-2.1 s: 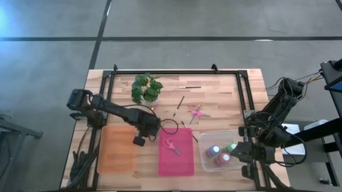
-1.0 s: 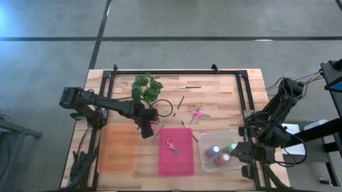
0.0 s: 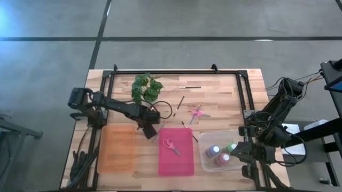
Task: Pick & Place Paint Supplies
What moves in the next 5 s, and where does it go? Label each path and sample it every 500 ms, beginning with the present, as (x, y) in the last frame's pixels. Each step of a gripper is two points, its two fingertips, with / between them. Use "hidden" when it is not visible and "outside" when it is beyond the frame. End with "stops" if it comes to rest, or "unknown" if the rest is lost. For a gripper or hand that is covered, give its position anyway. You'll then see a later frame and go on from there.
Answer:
pink scissors: (155, 122) (155, 122) (155, 122) hidden hidden hidden hidden (170, 143) (170, 144) stops
robot's left gripper: (146, 125)/(148, 129) (147, 126)/(148, 129) (148, 127)/(148, 127) (148, 123)/(148, 124) (150, 122)/(150, 122) (160, 129)/(160, 129) (166, 140)/(166, 140) (168, 143)/(168, 143) (167, 142)/(168, 144) (173, 147)/(173, 151) (157, 149)/(155, 154)
robot's right gripper: (231, 154)/(231, 154) (231, 154)/(231, 154) (231, 154)/(231, 154) (234, 157)/(234, 157) (234, 157)/(234, 157) (234, 157)/(234, 157) (234, 157)/(234, 157) (234, 157)/(234, 157) (234, 157)/(234, 157) (231, 153)/(231, 153) (221, 128)/(222, 128)

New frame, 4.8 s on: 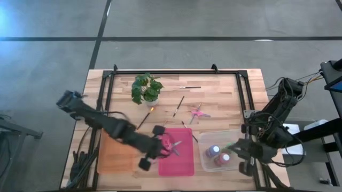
robot's left gripper: (168, 151)/(166, 155) (143, 146)/(142, 151) (140, 143)/(139, 147) (140, 143)/(139, 147) (140, 143)/(139, 148) (140, 143)/(139, 148) (140, 143)/(139, 148) (140, 143)/(139, 148) (137, 136)/(136, 141) (138, 125)/(139, 129) (140, 122)/(140, 126)
robot's right gripper: (228, 148)/(228, 148) (218, 109)/(218, 109) (198, 94)/(198, 94) (200, 88)/(200, 88) (200, 108)/(200, 108) (198, 113)/(199, 111) (197, 115)/(197, 110) (195, 113)/(195, 111) stops

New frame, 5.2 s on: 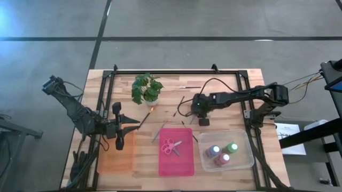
pink scissors: (199, 114) (199, 114) hidden hidden hidden hidden hidden hidden (197, 110) (188, 119) (177, 138)
light blue paintbrush: (196, 114) (197, 114) (197, 114) (197, 114) (197, 114) (197, 114) (197, 114) (198, 114) (201, 115) (204, 117) (204, 117)
robot's left gripper: (140, 122)/(140, 127) (140, 122)/(141, 127) (140, 124)/(141, 128) (141, 124)/(141, 128) (141, 125)/(141, 129) (141, 126)/(141, 130) (141, 127)/(141, 131) (141, 127)/(141, 131) stops
robot's right gripper: (194, 115)/(194, 112) (194, 116)/(193, 113) (194, 114)/(194, 111) (192, 114)/(192, 111) (193, 113)/(193, 110) (194, 113)/(193, 111) (194, 115)/(194, 112) (194, 113)/(194, 112) (194, 111)/(194, 110) (182, 117)/(182, 116) (173, 142)/(172, 141)

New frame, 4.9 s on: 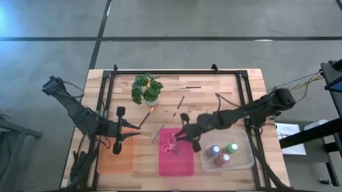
pink scissors: (177, 136) (173, 145) (173, 148) (170, 160) (169, 163) stops
robot's left gripper: (141, 129)/(141, 133) (144, 133)/(144, 138) (144, 135)/(144, 139) (144, 135)/(144, 139) (144, 135)/(144, 139) (145, 135)/(145, 139) (146, 131)/(146, 135) (156, 109)/(157, 113) (148, 110)/(150, 113) (143, 117)/(144, 119) (143, 118)/(145, 120)
robot's right gripper: (174, 138)/(174, 137) (168, 148)/(167, 147) (168, 148)/(167, 147) (170, 150)/(167, 143) (172, 139)/(171, 131) (187, 128)/(188, 120) (199, 131)/(199, 122) (198, 131)/(198, 122) (198, 131)/(198, 123) (198, 134)/(198, 125) (198, 134)/(198, 125)

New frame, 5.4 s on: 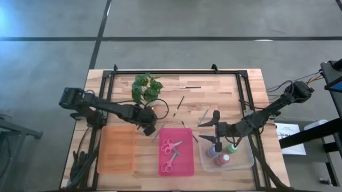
black paintbrush with orange bristles: (145, 118) (145, 118) (145, 118) (145, 118) (147, 120) (150, 123) (153, 125) (154, 127) (156, 126) (156, 125) (157, 124)
robot's left gripper: (146, 119)/(148, 122) (144, 119)/(146, 121) (143, 120)/(145, 122) (142, 120)/(144, 122) (142, 123)/(143, 124) (147, 125)/(147, 126) (151, 124)/(151, 124) (149, 127)/(150, 129) (147, 131)/(147, 133) (146, 132)/(147, 132) (148, 127)/(148, 127)

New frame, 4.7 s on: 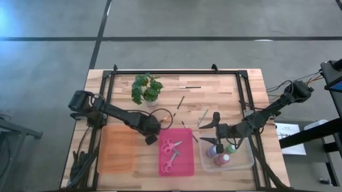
robot's right gripper: (199, 138)/(199, 129) (199, 138)/(199, 129) (199, 138)/(199, 129) (199, 138)/(199, 129) (199, 138)/(199, 129) (199, 138)/(199, 129) (199, 139)/(199, 130) (200, 139)/(199, 130) (200, 139)/(199, 130) (194, 138)/(194, 129) (175, 138)/(174, 129)

